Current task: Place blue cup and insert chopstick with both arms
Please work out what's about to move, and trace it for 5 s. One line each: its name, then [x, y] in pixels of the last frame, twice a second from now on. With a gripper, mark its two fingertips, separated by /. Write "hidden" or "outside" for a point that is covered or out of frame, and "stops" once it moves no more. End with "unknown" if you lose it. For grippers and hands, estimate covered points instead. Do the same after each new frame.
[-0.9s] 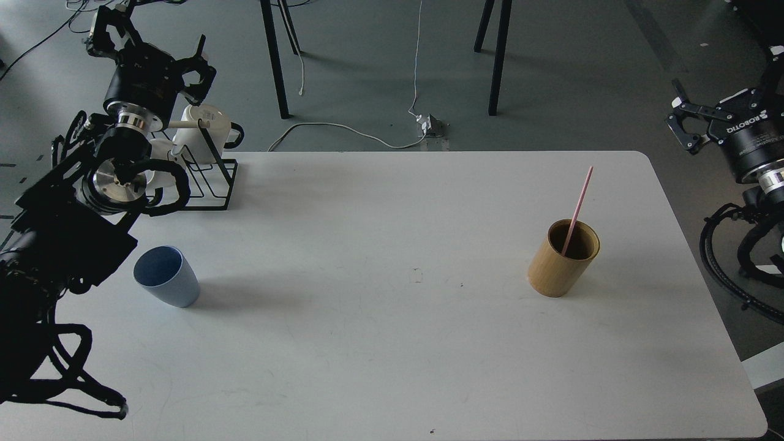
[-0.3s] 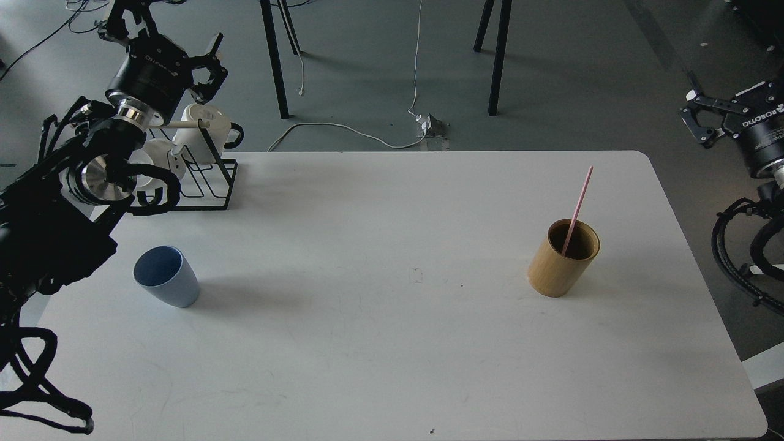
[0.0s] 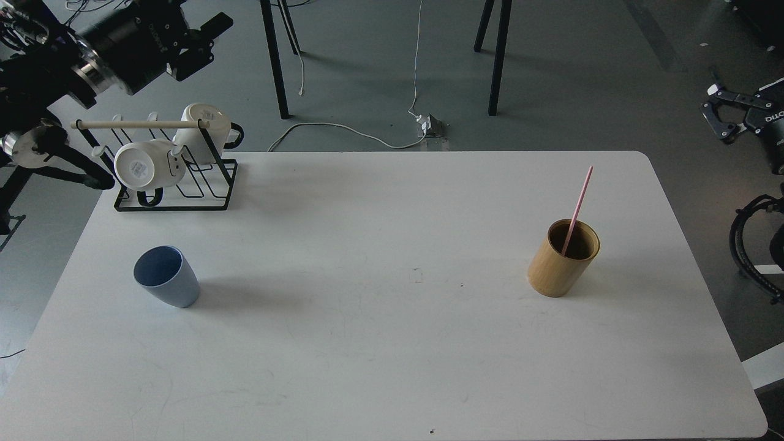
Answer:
blue cup: [167, 277] [167, 277] [167, 277] [169, 277] [178, 273] [265, 206] [321, 235] [378, 265] [417, 288] stops
robot's left gripper: outside/[229, 23] [216, 101]/[183, 105] [168, 227]/[133, 216] [162, 252]/[137, 242] [157, 249]/[157, 249] [237, 177]/[237, 177] [417, 212]/[417, 211] [424, 256]/[423, 253] [426, 265]/[418, 247] [435, 157]/[401, 143] outside/[292, 50]
robot's right gripper: outside/[715, 63] outside/[716, 66] outside/[717, 73] outside/[717, 73] outside/[719, 73] outside/[723, 72] outside/[753, 61] outside/[765, 57] outside/[767, 58] outside [781, 18]/[734, 82]

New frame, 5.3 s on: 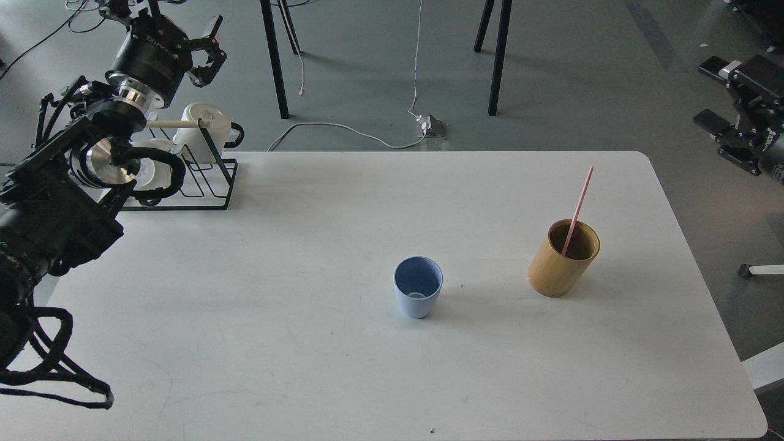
pink chopstick: [573, 223] [575, 223] [577, 223] [579, 223] [589, 161] [601, 75] [455, 163] [434, 214] [427, 239] [418, 250] [412, 250]
robot's left gripper: outside/[223, 22] outside/[191, 14] outside/[184, 22] outside/[181, 22] outside/[172, 19] outside/[155, 11] outside/[151, 9] stops
robot's right gripper: [705, 62]/[698, 111] [607, 168]/[640, 178] [560, 209]/[579, 207] [569, 208]/[570, 208] [589, 188]/[589, 188] [597, 47]/[597, 47] [433, 154]/[433, 154] [419, 201]/[420, 201] [416, 218]/[420, 217] [407, 223]/[426, 218] [445, 91]/[473, 109]

